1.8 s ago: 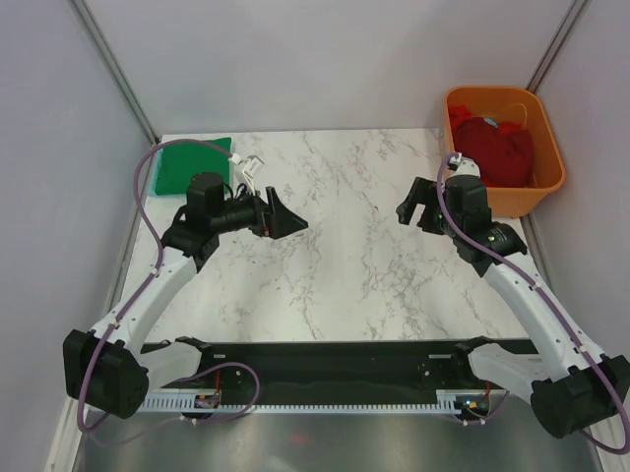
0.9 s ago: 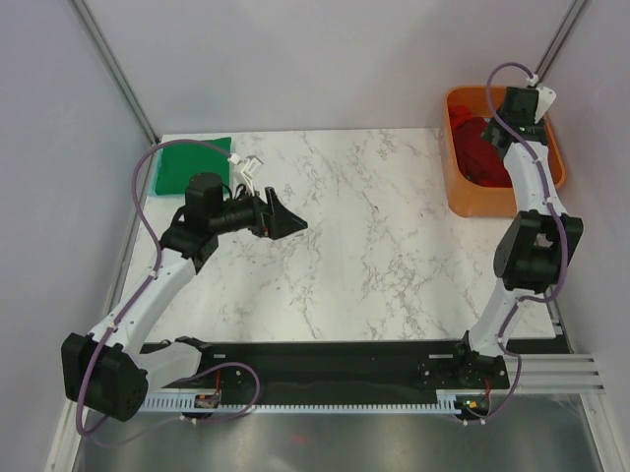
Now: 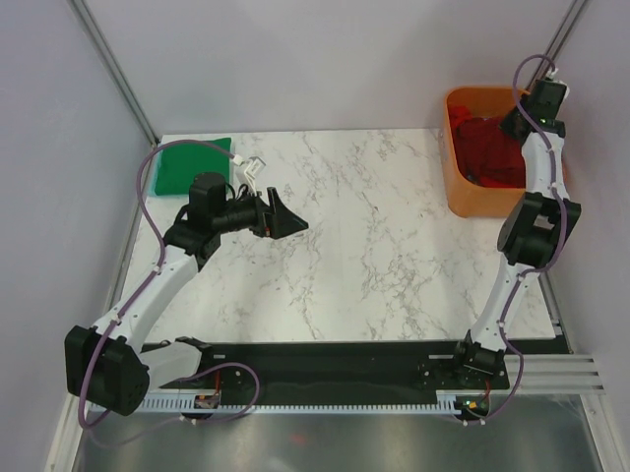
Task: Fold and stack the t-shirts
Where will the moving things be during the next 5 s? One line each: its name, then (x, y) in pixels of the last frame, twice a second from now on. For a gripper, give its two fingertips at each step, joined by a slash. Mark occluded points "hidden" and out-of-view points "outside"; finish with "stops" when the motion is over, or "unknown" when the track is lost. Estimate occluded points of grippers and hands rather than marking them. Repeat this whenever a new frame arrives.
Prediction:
dark red t-shirt: (492, 149) (480, 111) (375, 230) (346, 265) (346, 265) (351, 252) (351, 245) (348, 242) (343, 244) (333, 258) (333, 255)
robot's left gripper: (290, 220)/(307, 224) (280, 212)/(298, 215) (256, 206)/(278, 203) (282, 249)/(299, 244) (268, 267)/(288, 258) (253, 259)/(274, 246) (259, 270)/(279, 257) (275, 271)/(278, 269) (252, 191)/(252, 191) (235, 195)/(235, 195) (245, 217)/(245, 217)
robot's right gripper: (506, 125)/(506, 125) (513, 9)/(513, 9) (366, 202)/(376, 207) (397, 263)/(411, 271) (376, 298)/(391, 303) (400, 250)/(415, 255) (337, 268)/(352, 270) (323, 299)/(334, 299) (393, 219)/(393, 219) (441, 210)/(441, 210) (418, 279)/(418, 279)

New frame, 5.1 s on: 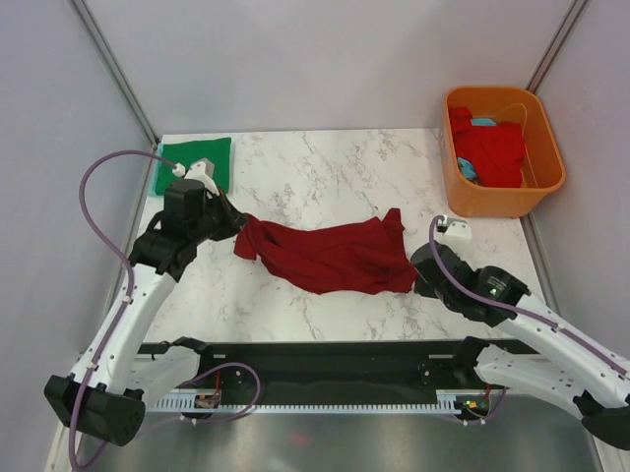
dark red t-shirt: (333, 255) (348, 254) (355, 258) (355, 262) (354, 264) (354, 263) (355, 262) (352, 248) (350, 240) (368, 254) (369, 255)
robot's left gripper: (246, 218)/(246, 218) (276, 175)/(276, 175) (309, 217)/(324, 219) (274, 241)/(289, 236) (276, 260)/(291, 256) (295, 295)/(315, 295) (313, 300)/(313, 300) (299, 248)/(299, 248) (260, 249)/(260, 249) (262, 259)/(262, 259) (246, 252)/(259, 248)
robot's right gripper: (419, 278)/(419, 278) (427, 207)/(427, 207) (383, 242)/(383, 242) (324, 273)/(324, 273) (343, 223)/(356, 220) (402, 231)/(417, 232) (401, 245)/(411, 246) (425, 213)/(425, 213) (443, 237)/(443, 237) (438, 248)/(443, 250) (430, 250)/(435, 252)

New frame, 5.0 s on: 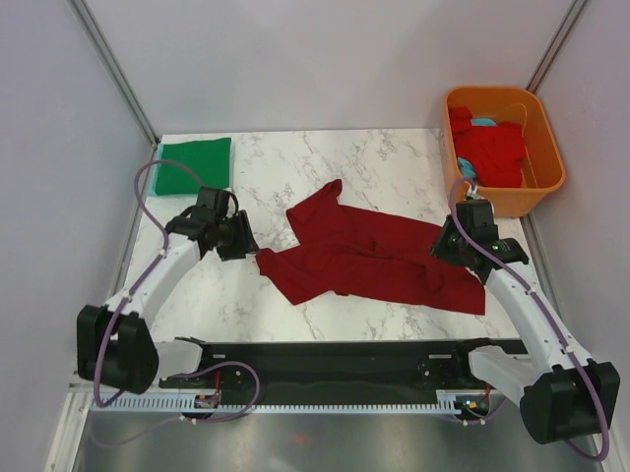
dark red t-shirt: (369, 255) (369, 255) (369, 255) (369, 255) (368, 252) (361, 253) (345, 255) (342, 256) (342, 256) (338, 252) (336, 246)
robot's left gripper: (246, 254)/(259, 250) (251, 258)/(259, 251) (254, 262)/(261, 257) (259, 258)/(259, 258) (248, 226)/(248, 226) (243, 226)/(243, 226) (211, 229)/(211, 229) (213, 234)/(213, 234) (220, 239)/(220, 239) (202, 237)/(202, 237) (204, 241)/(204, 241)
robot's right gripper: (430, 250)/(434, 252) (425, 251)/(429, 253) (425, 250)/(429, 252) (429, 250)/(435, 253) (435, 266)/(446, 276) (432, 278)/(438, 283) (440, 229)/(440, 229) (408, 220)/(418, 223) (396, 266)/(404, 268) (406, 203)/(406, 203) (399, 181)/(403, 180)

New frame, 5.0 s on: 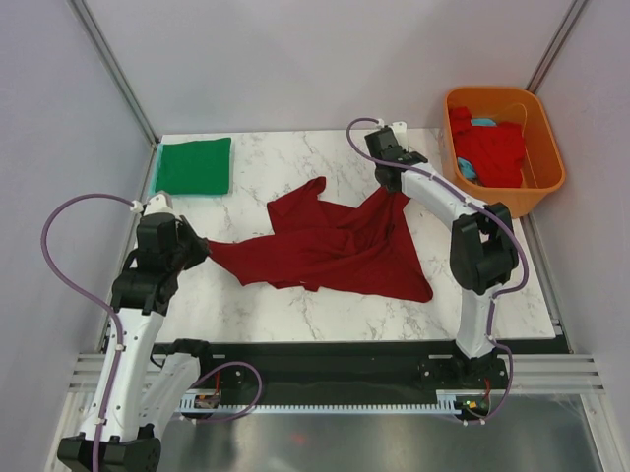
dark red t-shirt: (336, 246) (337, 246) (338, 246) (338, 246) (337, 244) (327, 223) (316, 206) (303, 197) (290, 188) (274, 220) (307, 275)
robot's left gripper: (205, 242)/(205, 242) (217, 245)/(217, 245) (224, 246)/(224, 246) (225, 246)/(225, 246) (226, 246)/(226, 246) (214, 197)/(214, 197) (148, 157)/(148, 157) (179, 130)/(179, 130) (121, 47)/(121, 47) outside (26, 98)/(26, 98)
robot's right gripper: (398, 179)/(404, 179) (416, 242)/(422, 245) (420, 290)/(425, 293) (425, 298)/(432, 303) (433, 299)/(433, 299) (441, 227)/(441, 227) (547, 169)/(547, 169) (486, 134)/(486, 134) (468, 70)/(468, 70) (585, 162)/(585, 162) (549, 134)/(549, 134)

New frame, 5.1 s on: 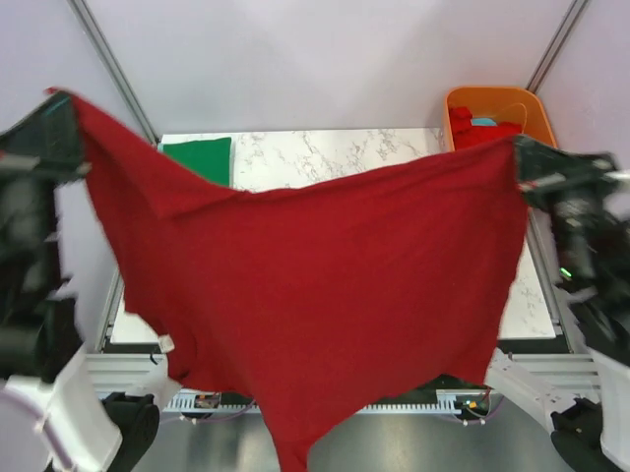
dark red t-shirt: (313, 280) (323, 266) (322, 245) (314, 209) (303, 147) (285, 185) (276, 229) (298, 238) (303, 238) stops
robot's left gripper: (69, 84)/(69, 84) (213, 135)/(213, 135) (228, 126)/(228, 126) (204, 100)/(204, 100) (113, 21)/(113, 21) (31, 64)/(31, 64) outside (204, 91)/(204, 91) (225, 121)/(225, 121) (214, 119)/(214, 119) (203, 149)/(203, 149)
robot's right gripper: (516, 133)/(516, 133) (417, 158)/(417, 158) (393, 151)/(393, 151) (410, 123)/(410, 123) (490, 75)/(490, 75) (541, 143)/(541, 143) (520, 100)/(520, 100) (417, 136)/(417, 136) (392, 149)/(392, 149) (398, 137)/(398, 137) (407, 147)/(407, 147)

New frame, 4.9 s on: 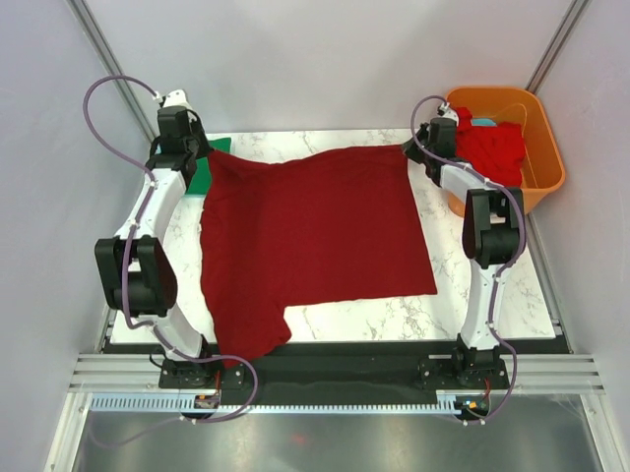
dark red t-shirt: (303, 236) (304, 246) (305, 252) (305, 254) (305, 254) (305, 254) (310, 255) (318, 258) (324, 260) stops
robot's left gripper: (204, 141)/(204, 141) (206, 174)/(206, 174) (211, 214)/(211, 214) (202, 225)/(202, 225) (205, 242)/(208, 240) (197, 232)/(207, 225) (208, 233)/(220, 225) (208, 257)/(215, 250) (233, 255)/(240, 249) (242, 254)/(252, 247) (205, 234)/(216, 224)
robot's right gripper: (404, 146)/(404, 146) (411, 157)/(411, 157) (413, 175)/(413, 175) (411, 191)/(411, 191) (414, 203)/(414, 203) (404, 216)/(410, 218) (417, 241)/(421, 243) (436, 253)/(440, 255) (435, 248)/(440, 250) (357, 224)/(363, 225) (282, 261)/(287, 260)

